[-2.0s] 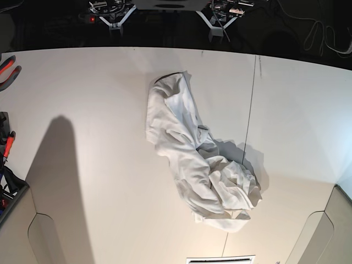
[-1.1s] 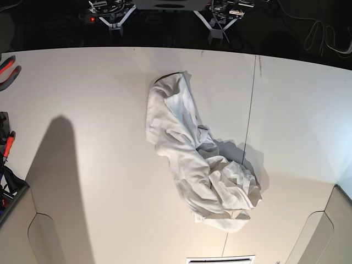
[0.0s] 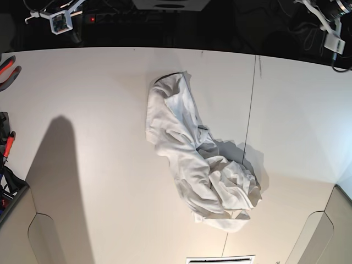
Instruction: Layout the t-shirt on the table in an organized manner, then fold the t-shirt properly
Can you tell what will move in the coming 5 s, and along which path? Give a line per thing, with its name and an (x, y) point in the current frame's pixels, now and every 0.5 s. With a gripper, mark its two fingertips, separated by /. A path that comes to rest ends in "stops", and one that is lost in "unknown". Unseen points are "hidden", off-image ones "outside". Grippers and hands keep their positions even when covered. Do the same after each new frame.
robot's left gripper: (294, 28)/(293, 28) (315, 103)/(315, 103) (266, 198)/(266, 197) (261, 202)/(250, 197) (238, 156)/(228, 150) (201, 135)/(191, 130) (191, 130)/(182, 124) (170, 120)/(161, 112) (167, 120)/(158, 112) stops
robot's right gripper: (73, 36)/(73, 36) (57, 124)/(57, 124) (95, 138)/(95, 138) (122, 191)/(109, 193) (165, 206)/(153, 211) (192, 210)/(180, 214) (179, 220)/(179, 220) (182, 200)/(167, 204) (182, 212)/(182, 212) (184, 203)/(167, 208) (180, 192)/(179, 192)

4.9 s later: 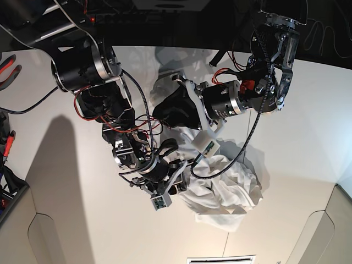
white printed t-shirt: (200, 161) (201, 159) (202, 158) (202, 158) (202, 158) (202, 158) (205, 154) (206, 147) stops
robot's left gripper: (167, 118)/(158, 111) (167, 118)/(158, 111) (167, 118)/(158, 111) (168, 118)/(159, 110) (162, 120)/(153, 112) (163, 119)/(153, 112) (163, 119)/(153, 112) (164, 108)/(155, 99) (168, 119)/(159, 111) (185, 129)/(175, 122) (186, 129)/(176, 123)
robot's right gripper: (181, 192)/(173, 194) (195, 198)/(195, 198) (203, 209)/(198, 211) (189, 215)/(173, 220) (192, 192)/(176, 197) (201, 188)/(190, 193) (211, 179)/(210, 179) (212, 149)/(211, 149) (224, 165)/(216, 170) (221, 188)/(205, 197) (223, 172)/(215, 178)

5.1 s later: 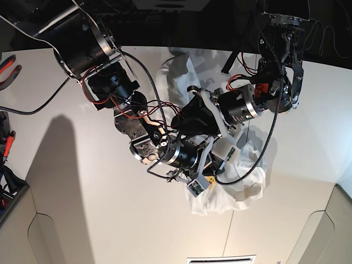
white printed t-shirt: (206, 145) (211, 145) (212, 145) (212, 146) (213, 146) (215, 147) (219, 152) (228, 165) (229, 168) (229, 178) (247, 198)
robot's left gripper: (186, 129)/(176, 122) (180, 129)/(170, 123) (159, 107)/(150, 102) (165, 94)/(155, 89) (168, 86)/(158, 80) (185, 90)/(174, 84) (187, 90)/(172, 81) (225, 99)/(209, 90) (225, 96)/(224, 95) (238, 122)/(236, 121) (314, 151)/(313, 151)
robot's right gripper: (219, 176)/(218, 177) (232, 204)/(231, 205) (232, 203)/(231, 204) (228, 206)/(227, 206) (228, 206)/(227, 206) (228, 206)/(227, 206) (227, 205)/(226, 206) (217, 213)/(216, 213) (215, 215)/(214, 216) (212, 244)/(211, 244) outside

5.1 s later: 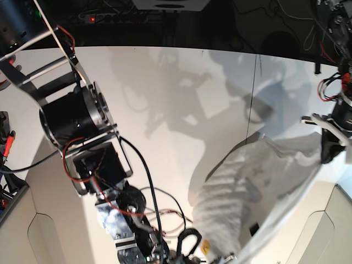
white printed t-shirt: (250, 201) (290, 227) (302, 226) (223, 202) (201, 205) (199, 197) (197, 188) (178, 190) (153, 195) (150, 195) (149, 194)
robot's left gripper: (324, 156)/(323, 156) outside outside outside (307, 145)/(306, 145) (313, 171)/(312, 171) (319, 167)/(314, 165) (251, 185)/(241, 176) (220, 184)/(211, 176) stops
robot's right gripper: outside outside outside outside (173, 253)/(172, 253) (239, 244)/(238, 244) (177, 144)/(177, 144) (119, 224)/(119, 223) (62, 216)/(61, 216) (43, 202)/(42, 201) (69, 237)/(57, 225)

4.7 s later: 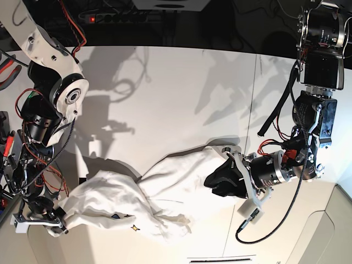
white printed t-shirt: (150, 195) (149, 193) (149, 193) (149, 193) (149, 193) (143, 187) (136, 180) (135, 176) (139, 178) (158, 170) (171, 164)
robot's left gripper: (220, 186)/(210, 178) (226, 185)/(217, 177) (234, 180)/(224, 173) (243, 175)/(234, 168) (242, 176)/(233, 169) (242, 172)/(233, 165) (243, 154)/(232, 145) (228, 152)/(217, 142) (242, 147)/(241, 146) (295, 168)/(294, 167) (301, 176)/(289, 168)
robot's right gripper: (55, 226)/(54, 224) (77, 239)/(67, 231) (150, 186)/(135, 191) (135, 168)/(121, 177) (128, 175)/(113, 184) (107, 174)/(106, 174) (99, 174)/(98, 174) (97, 159)/(96, 160) (98, 157)/(97, 158) (76, 158)/(75, 159) (93, 153)/(83, 160)

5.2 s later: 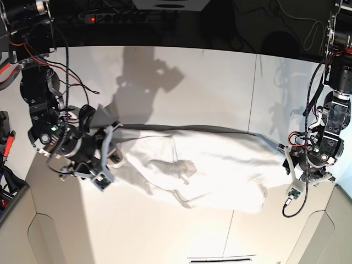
white printed t-shirt: (171, 164) (171, 164) (171, 164) (171, 164) (169, 163) (169, 163) (169, 163) (167, 160) (162, 152) (157, 144) (152, 129)
robot's left gripper: (301, 176)/(289, 168) (300, 176)/(287, 168) (299, 175)/(287, 168) (299, 174)/(287, 168) (290, 174)/(277, 167) (290, 174)/(278, 167) (290, 174)/(278, 167) (290, 174)/(278, 167) (291, 172)/(278, 165) (290, 173)/(278, 166) (299, 188)/(286, 182)
robot's right gripper: (116, 165)/(106, 173) (141, 150)/(132, 164) (142, 165)/(135, 179) (103, 161)/(97, 173) (111, 151)/(107, 163) (124, 139)/(121, 152) (127, 149)/(124, 162) (137, 167)/(136, 169) (158, 141)/(158, 143) (132, 92)/(131, 94) (116, 61)/(115, 62)

